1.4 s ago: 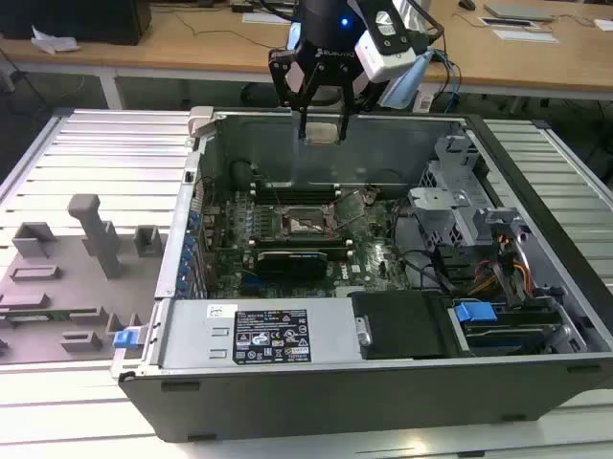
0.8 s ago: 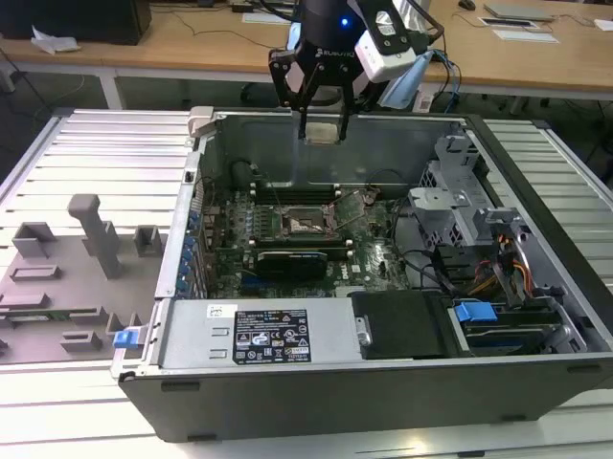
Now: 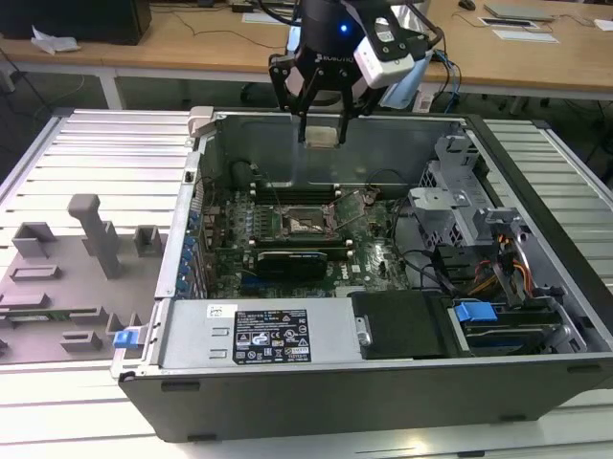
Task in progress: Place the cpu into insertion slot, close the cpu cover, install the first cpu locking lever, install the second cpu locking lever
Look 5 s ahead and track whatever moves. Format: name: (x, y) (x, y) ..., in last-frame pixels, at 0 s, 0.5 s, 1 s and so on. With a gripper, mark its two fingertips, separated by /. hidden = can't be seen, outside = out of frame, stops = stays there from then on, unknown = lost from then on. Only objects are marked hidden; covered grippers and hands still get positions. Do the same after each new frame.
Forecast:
silver square CPU chip: (321, 137) (321, 140) (320, 144) (320, 147) (320, 150) (319, 154) (319, 158) (318, 161) (318, 165) (317, 168) (316, 171)
gripper: (338, 142)/(304, 140) (337, 145)/(304, 144) (337, 148)/(303, 147) (336, 150)/(303, 149) (336, 154)/(303, 153) (335, 159)/(303, 158) (334, 162)/(302, 161) (334, 165)/(302, 164) (334, 168)/(302, 167) (333, 172)/(302, 171) (332, 179)/(301, 178)

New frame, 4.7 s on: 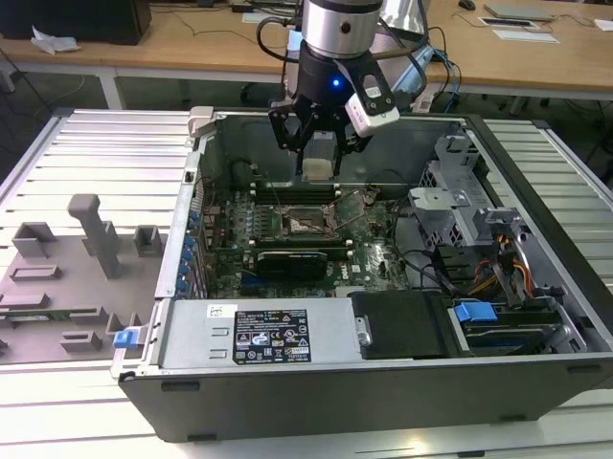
silver square CPU chip: (317, 169) (316, 173) (315, 176) (313, 179) (312, 183) stops
gripper: (333, 174)/(301, 173) (330, 181)/(300, 180) (326, 186)/(296, 185) (327, 186)/(297, 184) (328, 187)/(298, 183) (329, 188)/(299, 182) (329, 190)/(300, 181) (329, 191)/(301, 181) (330, 192)/(303, 181) stops

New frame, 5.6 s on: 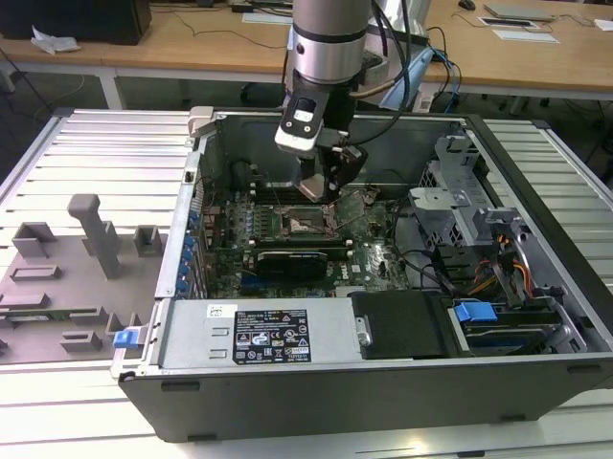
silver square CPU chip: (313, 187) (314, 189) (315, 190) (316, 192) (317, 196) (316, 198) (315, 201) (313, 202) (312, 204) (311, 207) (310, 211)
gripper: (329, 199)/(310, 182) (328, 201)/(312, 183) (327, 203)/(314, 184) (326, 205)/(315, 185) (324, 210)/(317, 189) (322, 214)/(318, 193) (321, 215)/(318, 194) (318, 218)/(314, 197) (317, 220)/(314, 200) (315, 222)/(312, 202) (312, 224)/(309, 204)

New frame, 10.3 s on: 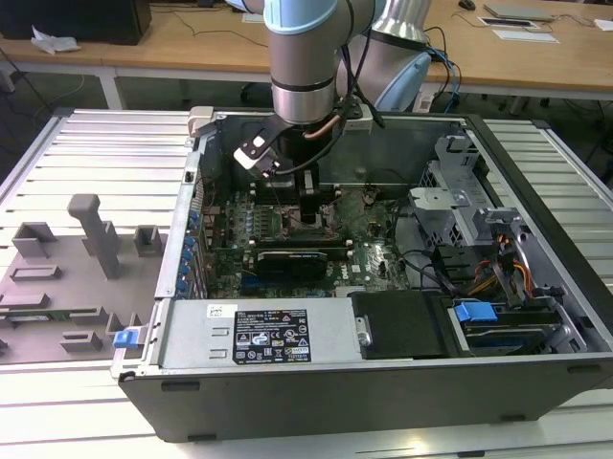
gripper: (309, 225)/(306, 205) (308, 219)/(307, 213) (308, 216)/(308, 216) (306, 214)/(306, 214) (306, 217)/(306, 216) (307, 218)/(307, 218) (310, 217)/(310, 217) (311, 209)/(311, 209) (312, 203)/(312, 203) stops

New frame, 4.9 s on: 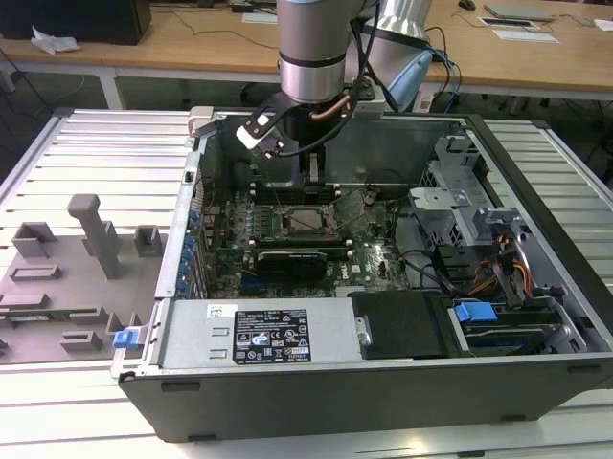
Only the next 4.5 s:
gripper: (312, 203)/(312, 202) (312, 202)/(312, 202) (312, 199)/(312, 199) (316, 199)/(316, 199) (322, 199)/(322, 199) (328, 199)/(328, 199) (333, 199)/(333, 199) (342, 199)/(342, 199) (358, 199)/(358, 199) (375, 200)/(375, 199)

